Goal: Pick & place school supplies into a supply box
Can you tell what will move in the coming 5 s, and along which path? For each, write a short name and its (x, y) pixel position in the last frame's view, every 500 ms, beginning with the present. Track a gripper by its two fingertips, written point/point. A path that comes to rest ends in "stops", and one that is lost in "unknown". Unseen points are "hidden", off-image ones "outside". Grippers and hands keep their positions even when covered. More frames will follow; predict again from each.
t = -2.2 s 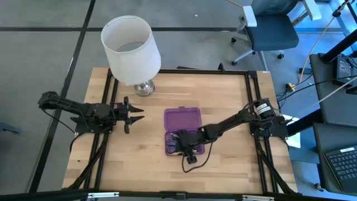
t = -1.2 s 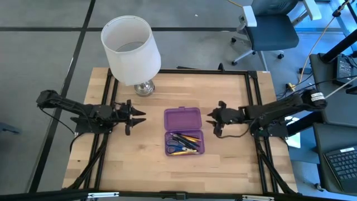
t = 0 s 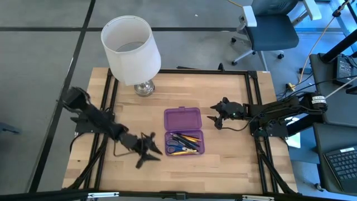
purple plastic supply box: (184, 132) (184, 132) (184, 131) (184, 131) (183, 131) (182, 130) (181, 129) (180, 128) (181, 130) (182, 133) (183, 139)
robot's left gripper: (163, 155)/(161, 160) (171, 165)/(171, 170) (172, 159)/(172, 165) stops
robot's right gripper: (207, 116)/(210, 108) (207, 117)/(210, 109) (208, 118)/(211, 110) (205, 119)/(208, 111) (201, 122)/(203, 113) (197, 124)/(198, 115) (197, 127)/(196, 117) (195, 125)/(195, 115) (195, 129)/(193, 120) (194, 129)/(192, 120) (195, 131)/(193, 125)

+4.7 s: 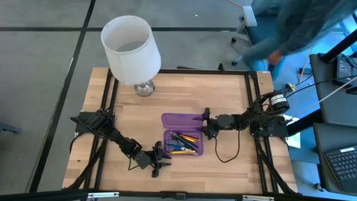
purple plastic supply box: (182, 134) (184, 143) stops
robot's left gripper: (171, 159)/(170, 164) (171, 159)/(170, 164) (171, 159)/(170, 164) (171, 159)/(170, 164) (167, 166)/(166, 171) (168, 160)/(167, 165) (172, 144)/(173, 149) (171, 145)/(172, 150) (170, 146)/(171, 150) (169, 148)/(170, 152) (169, 142)/(168, 148)
robot's right gripper: (194, 129)/(192, 120) (195, 133)/(193, 129) (196, 132)/(193, 133) (193, 128)/(194, 126) (189, 128)/(194, 119) (183, 164)/(181, 151) (186, 152)/(187, 142) (189, 148)/(191, 138) (191, 149)/(192, 139) (190, 149)/(190, 139) (197, 148)/(195, 136)

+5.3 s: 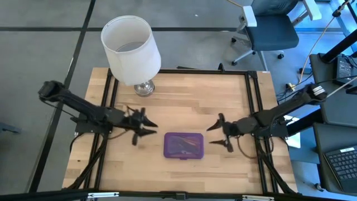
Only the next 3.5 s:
robot's left gripper: (159, 127)/(158, 132) (146, 112)/(145, 116) (143, 107)/(143, 111) stops
robot's right gripper: (209, 144)/(206, 132) (222, 131)/(220, 121) (228, 125)/(226, 115) (227, 122)/(226, 112) (225, 122)/(225, 111) (226, 124)/(225, 113) stops

